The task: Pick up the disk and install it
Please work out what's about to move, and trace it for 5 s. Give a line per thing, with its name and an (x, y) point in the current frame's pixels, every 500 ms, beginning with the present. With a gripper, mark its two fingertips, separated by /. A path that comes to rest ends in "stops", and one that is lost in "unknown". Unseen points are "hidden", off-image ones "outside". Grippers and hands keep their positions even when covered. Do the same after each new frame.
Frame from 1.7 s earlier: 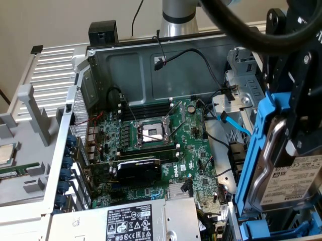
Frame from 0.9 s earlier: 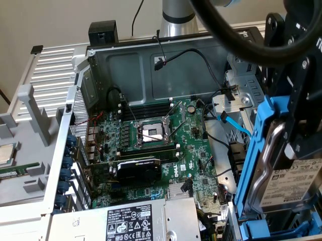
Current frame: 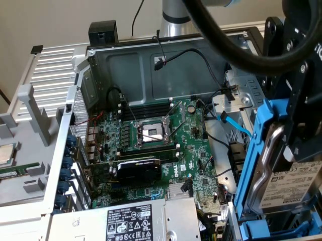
hard disk in blue caddy: (280, 161) (279, 160) (278, 160) (278, 160) (278, 161) (278, 162) (277, 163) (275, 171) (271, 190) (267, 209) (267, 213)
black robot gripper: (280, 170)/(273, 154) (279, 169)/(273, 153) (278, 169)/(272, 153) (278, 170)/(271, 153) (278, 170)/(271, 154) (277, 171)/(271, 155) (277, 173)/(270, 157) (277, 175)/(269, 154) (278, 179)/(266, 147) (279, 182)/(263, 139) (281, 182)/(264, 136)

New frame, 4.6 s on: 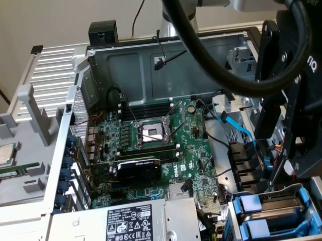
black robot gripper: (279, 183)/(262, 137) (281, 182)/(264, 136) (284, 180)/(266, 135) (286, 179)/(268, 134) (288, 178)/(270, 133) (291, 175)/(274, 131) (295, 171)/(278, 128) (299, 167)/(283, 125) (303, 163)/(287, 123) (303, 162)/(290, 122) (303, 161)/(292, 121)

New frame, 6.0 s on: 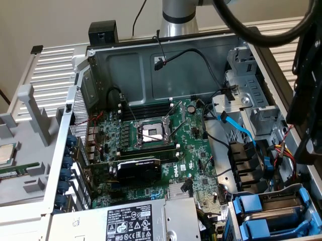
black robot gripper: (302, 163)/(294, 123) (303, 155)/(296, 118) (302, 152)/(296, 116) (299, 156)/(294, 120) (296, 159)/(292, 124) (293, 162)/(290, 127) (291, 164)/(289, 129) (287, 165)/(286, 131) (284, 167)/(284, 134) (283, 168)/(283, 140) (281, 167)/(282, 146)

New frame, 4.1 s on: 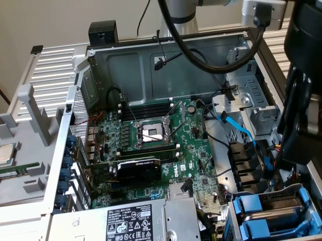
multicolored power cable with black connector: (288, 164) (288, 164) (288, 164) (288, 164) (288, 164) (288, 163) (287, 160) (286, 158) (287, 158) (288, 159) (291, 160)
black robot gripper: (284, 168)/(284, 135) (282, 168)/(283, 141) (281, 167)/(281, 147) (279, 167)/(280, 154) (278, 166)/(279, 156) (277, 164)/(278, 155) (275, 158)/(276, 149) (273, 154)/(274, 146) (273, 153)/(274, 144) (275, 153)/(276, 145) (279, 156)/(280, 147)

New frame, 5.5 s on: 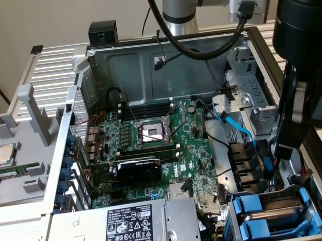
black robot gripper: (282, 158)/(283, 149) (282, 158)/(283, 149) (282, 158)/(283, 150) (282, 159)/(282, 150) (282, 159)/(282, 151) (281, 160)/(282, 151) (281, 160)/(282, 151) (283, 159)/(283, 149) (286, 149)/(286, 136) (293, 145)/(292, 123) (298, 144)/(297, 114)

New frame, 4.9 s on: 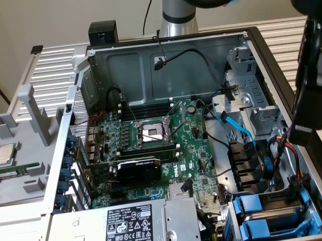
black robot gripper: (298, 144)/(297, 113) (299, 145)/(298, 114) (299, 145)/(298, 115) (299, 146)/(298, 115) (299, 145)/(298, 115) (298, 145)/(297, 114) (294, 142)/(293, 112) (292, 143)/(289, 112) (289, 146)/(286, 115) (287, 150)/(283, 119) (288, 158)/(284, 124)

